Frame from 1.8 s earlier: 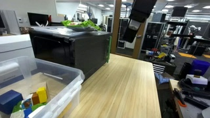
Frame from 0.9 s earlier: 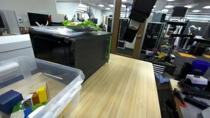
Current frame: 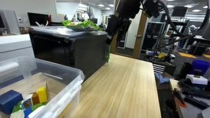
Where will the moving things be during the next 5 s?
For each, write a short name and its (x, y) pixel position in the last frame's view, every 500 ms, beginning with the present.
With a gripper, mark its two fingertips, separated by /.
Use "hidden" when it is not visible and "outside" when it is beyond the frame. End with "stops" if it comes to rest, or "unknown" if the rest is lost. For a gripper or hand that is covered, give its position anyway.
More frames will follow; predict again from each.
black microwave door with green handle: (92, 56) (92, 56) (92, 56) (92, 56) (92, 56) (92, 56) (92, 56) (94, 57) (99, 59) (101, 60) (101, 60)
black robot gripper: (108, 44)/(118, 41) (107, 41)/(117, 39) (108, 40)/(117, 39) (108, 41)/(116, 39) (106, 42)/(112, 40) (106, 43)/(109, 41) (109, 42)/(110, 41) (115, 43)/(117, 42) (124, 43)/(128, 42) (123, 33)/(132, 30) (121, 32)/(130, 32)

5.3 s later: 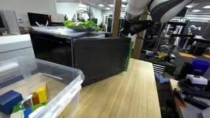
black microwave door with green handle: (101, 60) (103, 61) (113, 73) (122, 81) (122, 78) (122, 83) stops
black robot gripper: (120, 36)/(127, 37) (120, 48)/(126, 47) (126, 49)/(131, 46) (129, 48)/(133, 43) (124, 49)/(127, 46) (129, 52)/(132, 48) (129, 53)/(132, 49) (117, 37)/(120, 34) (98, 14)/(103, 13) (83, 18)/(93, 18) (78, 21)/(88, 18)

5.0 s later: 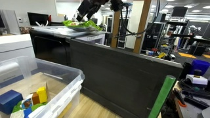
green snack bag: (82, 26) (82, 26) (83, 26) (85, 26) (85, 26) (85, 27) (85, 25) (84, 21) (83, 20) (82, 17) (83, 9)
black robot gripper: (78, 21)/(88, 18) (83, 29)/(87, 24) (86, 31)/(90, 26) (89, 35)/(92, 29) (90, 35)/(92, 29) (88, 31)/(91, 27) (87, 28)/(89, 26) (86, 23)/(87, 22) (85, 20)/(87, 19) (84, 15)/(86, 13) (84, 2)/(86, 1)

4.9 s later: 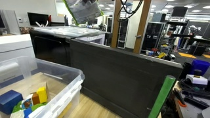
green snack bag: (83, 10) (85, 2) (95, 6) (104, 21) (113, 36) (122, 45) (119, 49) (115, 53) (106, 49) (104, 55) (101, 54)
black robot gripper: (84, 2)/(86, 1) outside outside (110, 9)/(112, 8) (117, 28)/(118, 27) (124, 38)/(125, 36) (121, 43)/(121, 41) (117, 49)/(116, 46) (111, 45)/(110, 42) (109, 50)/(107, 47) (107, 48)/(105, 46)

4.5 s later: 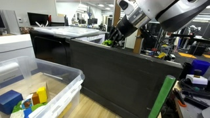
green snack bag: (104, 55) (101, 54) (98, 52) (94, 51) (93, 52) (96, 54) (96, 54) (93, 51) (90, 51) (90, 53) (88, 55)
black robot gripper: (109, 50)/(107, 48) (106, 48)/(105, 46) (104, 46)/(102, 44) (100, 45)/(99, 43) (99, 46)/(98, 44) (102, 48)/(101, 46) (101, 48)/(101, 46) (99, 45)/(98, 43) (97, 45)/(96, 43) (96, 47)/(95, 45) (93, 49)/(93, 47)

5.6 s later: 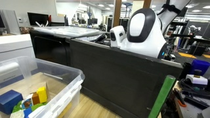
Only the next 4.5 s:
green snack bag: (85, 54) (84, 54) (83, 53) (83, 56) (84, 59) (85, 60) hidden hidden hidden hidden
black robot gripper: (90, 48)/(90, 46) (89, 48)/(89, 46) (89, 47)/(88, 45) (88, 51)/(90, 48) (90, 56)/(95, 51) (92, 59)/(98, 54) (93, 59)/(99, 54) (99, 60)/(104, 55) (105, 60)/(110, 57) (114, 65)/(119, 62)

